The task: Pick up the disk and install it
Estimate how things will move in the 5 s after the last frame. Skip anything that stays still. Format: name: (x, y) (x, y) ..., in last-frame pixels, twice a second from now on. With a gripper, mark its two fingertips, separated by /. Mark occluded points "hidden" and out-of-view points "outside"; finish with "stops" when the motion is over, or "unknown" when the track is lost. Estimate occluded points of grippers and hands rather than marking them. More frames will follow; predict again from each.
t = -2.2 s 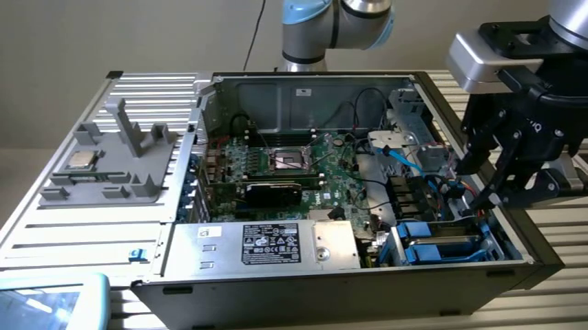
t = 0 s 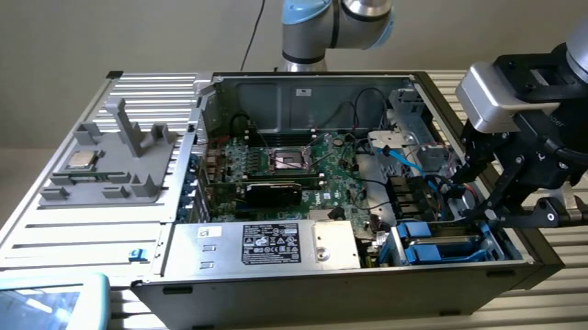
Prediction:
gripper: (462, 182)/(477, 215) (468, 190)/(483, 224) (471, 196)/(486, 231) (470, 202)/(486, 237) (466, 205)/(484, 240) (466, 207)/(485, 241) (468, 208)/(488, 242) (465, 205)/(485, 238) (464, 202)/(484, 235) stops

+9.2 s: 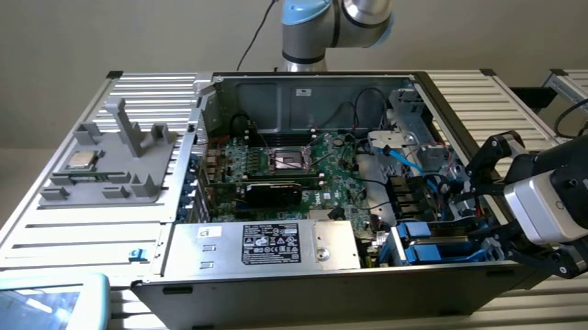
gripper: (461, 199)/(477, 231) (461, 199)/(477, 231) (462, 199)/(478, 231) (463, 200)/(478, 231) (464, 204)/(476, 228) (464, 206)/(476, 231) (464, 206)/(477, 231) (465, 207)/(477, 231) (467, 213)/(473, 225) stops

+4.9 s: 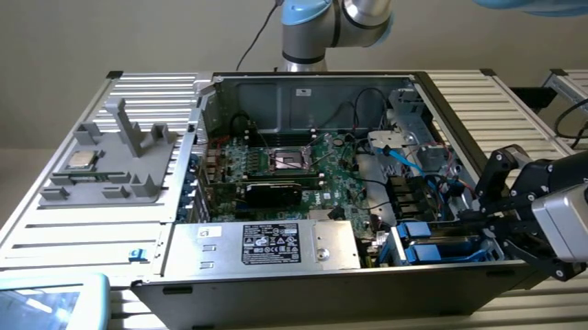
gripper: (467, 217)/(470, 222) (471, 212)/(473, 217) (471, 207)/(473, 211) (470, 206)/(473, 211) (472, 207)/(475, 211) (476, 210)/(479, 215) stops

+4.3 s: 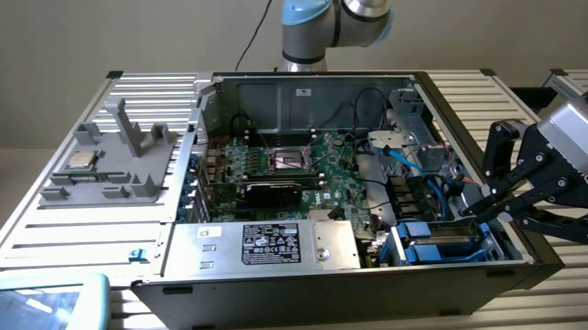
gripper: (480, 211)/(483, 215) (480, 211)/(483, 215) (478, 212)/(481, 216) (476, 214)/(479, 218) (473, 211)/(475, 215) (470, 207)/(473, 210) (463, 203)/(466, 207) (462, 202)/(464, 206) (461, 203)/(463, 206) (462, 207)/(464, 211) (461, 207)/(464, 211)

